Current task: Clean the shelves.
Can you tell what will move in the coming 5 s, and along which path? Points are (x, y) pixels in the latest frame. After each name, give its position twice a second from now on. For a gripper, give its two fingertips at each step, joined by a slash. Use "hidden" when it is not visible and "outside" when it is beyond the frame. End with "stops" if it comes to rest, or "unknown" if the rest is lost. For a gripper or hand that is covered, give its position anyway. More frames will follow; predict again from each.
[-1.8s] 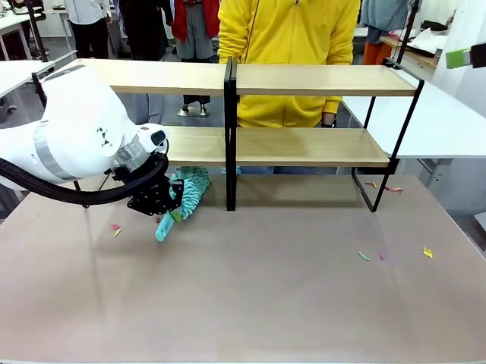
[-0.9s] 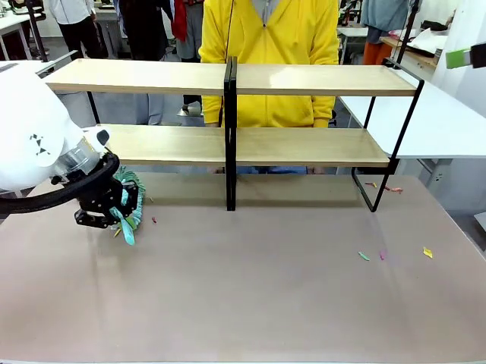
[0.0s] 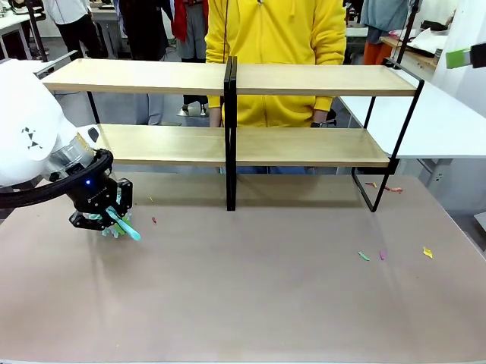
turquoise microfiber duster: (115, 212) (105, 223) (89, 222) (65, 204) (48, 176) (43, 147) (38, 127) (57, 157) (117, 239) (134, 247) (138, 230)
robot's left gripper: (129, 229)/(124, 232) (126, 237)/(121, 241) (105, 242)/(99, 246) (61, 198)/(55, 203) outside outside outside outside (67, 278)/(65, 277) (88, 279)/(86, 279) (119, 253)/(115, 254)

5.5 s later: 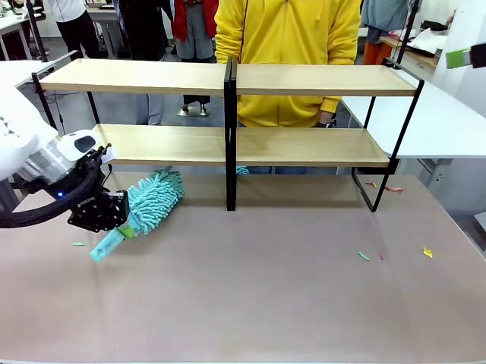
turquoise microfiber duster: (142, 211) (134, 210) (109, 206) (95, 209) (86, 216) (71, 217) (51, 213) (37, 171) (24, 120) (11, 68) (13, 52)
robot's left gripper: (130, 236)/(126, 238) (124, 238)/(119, 240) (105, 230)/(100, 233) (95, 233)/(89, 236) (85, 240)/(80, 243) (66, 243)/(60, 246) (16, 235)/(9, 238) outside outside outside outside

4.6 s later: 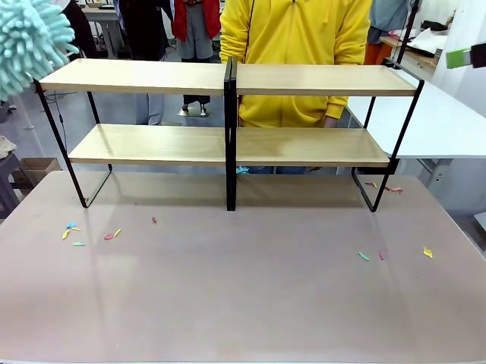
turquoise microfiber duster: (9, 58) (14, 50) (11, 38) (11, 39) (34, 138) (57, 210) (55, 211) (79, 234) (87, 245) stops
robot's left gripper: outside outside outside outside outside outside outside outside/(5, 222) (14, 152)/(18, 164) (10, 105)/(22, 136) (5, 97)/(24, 132)
robot's right gripper: (484, 52)/(448, 61) (484, 52)/(448, 62) (484, 52)/(448, 62) (484, 52)/(448, 62) (403, 118)/(390, 110) (391, 232)/(379, 207) (404, 247)/(390, 221) (404, 243)/(389, 216) (404, 244)/(390, 217) (404, 196)/(403, 155) (403, 186)/(405, 139)

